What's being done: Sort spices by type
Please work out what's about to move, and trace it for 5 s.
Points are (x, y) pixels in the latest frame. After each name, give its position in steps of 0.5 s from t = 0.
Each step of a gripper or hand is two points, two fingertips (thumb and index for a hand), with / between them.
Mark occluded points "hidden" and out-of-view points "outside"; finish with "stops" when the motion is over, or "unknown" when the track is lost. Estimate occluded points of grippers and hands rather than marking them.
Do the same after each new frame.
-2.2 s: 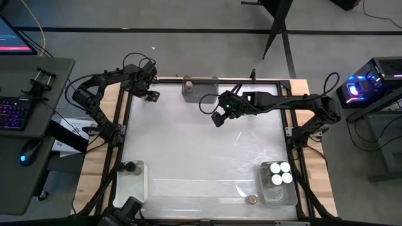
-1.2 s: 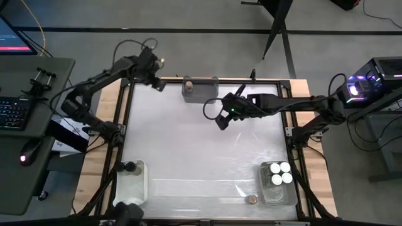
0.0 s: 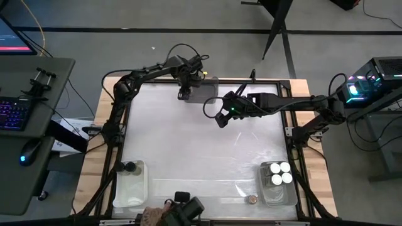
hand on the left: (162, 218)/(169, 203) (162, 218)/(170, 202) (166, 219)/(173, 206) (171, 221)/(177, 210) (169, 221)/(176, 209) (166, 222)/(173, 210) (161, 224)/(167, 214) (158, 223)/(164, 212) (157, 222)/(163, 211) stops
robot's left gripper: (188, 88)/(187, 93) (188, 87)/(187, 94) (194, 82)/(194, 89) (200, 89)/(200, 90) (198, 93)/(198, 93) (192, 87)/(192, 87) (185, 94)/(185, 94) (186, 90)/(186, 90) stops

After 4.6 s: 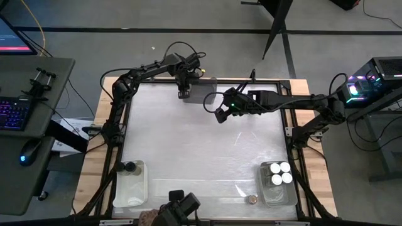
copper-lidded spice jar: hidden hidden hidden hidden (252, 111) (252, 111) (253, 111) hidden hidden hidden (199, 93)
robot's left gripper: (185, 91)/(185, 91) (185, 89)/(185, 89) (186, 87)/(186, 87) (194, 88)/(194, 88) (192, 93)/(192, 93) (182, 99)/(182, 99) (181, 98)/(181, 98) (174, 84)/(174, 84) stops
robot's right gripper: (215, 113)/(227, 105) (215, 113)/(227, 105) (216, 113)/(228, 105) (248, 103)/(262, 100) (250, 108)/(264, 107) (247, 110)/(261, 109) (250, 109)/(259, 109) (241, 95)/(248, 95) (208, 74)/(214, 71) (198, 86)/(202, 83) (197, 87)/(203, 83)

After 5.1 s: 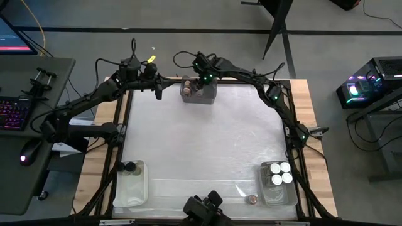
copper-lidded spice jar: (199, 93) (198, 94) hidden hidden (190, 97) (190, 97) (189, 98) (189, 100) stops
robot's left gripper: (175, 82)/(175, 82) (175, 82)/(175, 82) (174, 82)/(174, 82) (174, 82)/(174, 82) (174, 82)/(174, 82) (174, 83)/(174, 83) (175, 83)/(175, 83) (175, 83)/(175, 83) (172, 87)/(172, 87) (165, 105)/(165, 105) (173, 103)/(173, 103)
robot's right gripper: (196, 87)/(203, 82) (203, 86)/(206, 83) (204, 91)/(204, 91) (195, 95)/(195, 95) (195, 83)/(195, 83) (188, 89)/(188, 89) (187, 89)/(187, 89) (183, 95)/(183, 95) (184, 85)/(184, 85) (185, 90)/(185, 90) (185, 87)/(185, 87)

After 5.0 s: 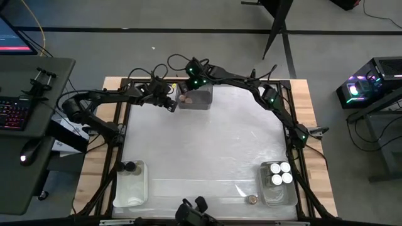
robot's left gripper: (173, 103)/(173, 103) (173, 102)/(173, 102) (168, 98)/(168, 98) (167, 103)/(167, 103) (181, 110)/(181, 110) (200, 139)/(200, 139) (193, 134)/(193, 134) (193, 132)/(193, 132) (193, 132)/(193, 132) (176, 112)/(176, 112) (159, 106)/(159, 106)
robot's right gripper: (185, 87)/(185, 87) (197, 83)/(197, 83) (213, 95)/(213, 95) (231, 119)/(231, 119) (240, 162)/(240, 162) (243, 192)/(242, 186) (251, 209)/(251, 192) (253, 210)/(252, 194) (251, 207)/(251, 194) (244, 195)/(242, 187) (212, 143)/(212, 135)

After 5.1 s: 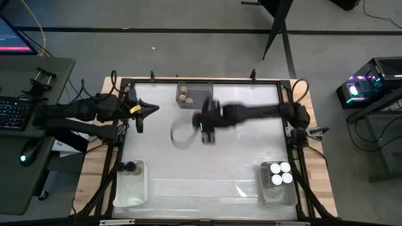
copper-lidded spice jar: hidden hidden hidden hidden (199, 99) (199, 99) (199, 98) (197, 97) (194, 96) stops
robot's left gripper: (159, 107)/(159, 107) (165, 106)/(165, 106) (170, 104)/(170, 104) (171, 106)/(171, 106) (171, 108)/(171, 108) stops
robot's right gripper: (205, 129)/(206, 121) (194, 95)/(198, 90) (195, 96)/(199, 91) (193, 96)/(199, 92) (190, 92)/(196, 88) (205, 92)/(206, 92) (206, 102)/(206, 102) (200, 100)/(200, 100) (195, 100)/(195, 100) (197, 94)/(197, 94) (196, 97)/(196, 97)

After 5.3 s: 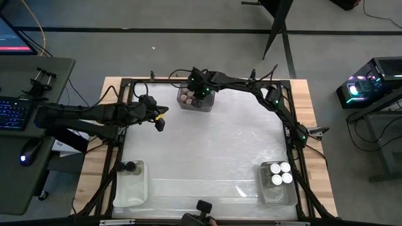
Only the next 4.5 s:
robot's left gripper: (168, 108)/(168, 108) (168, 108)/(168, 108) (168, 108)/(168, 108) (168, 108)/(168, 108) (168, 108)/(168, 108) (168, 107)/(168, 107) (179, 96)/(179, 96) (180, 104)/(180, 104) (174, 119)/(174, 119) (167, 119)/(167, 119)
robot's right gripper: (196, 97)/(196, 97) (196, 96)/(196, 96) (192, 103)/(192, 103) (188, 102)/(188, 102) (190, 98)/(190, 98) (188, 93)/(188, 93) (205, 88)/(205, 88) (218, 83)/(218, 83) (245, 103)/(245, 103) (256, 110)/(256, 110)

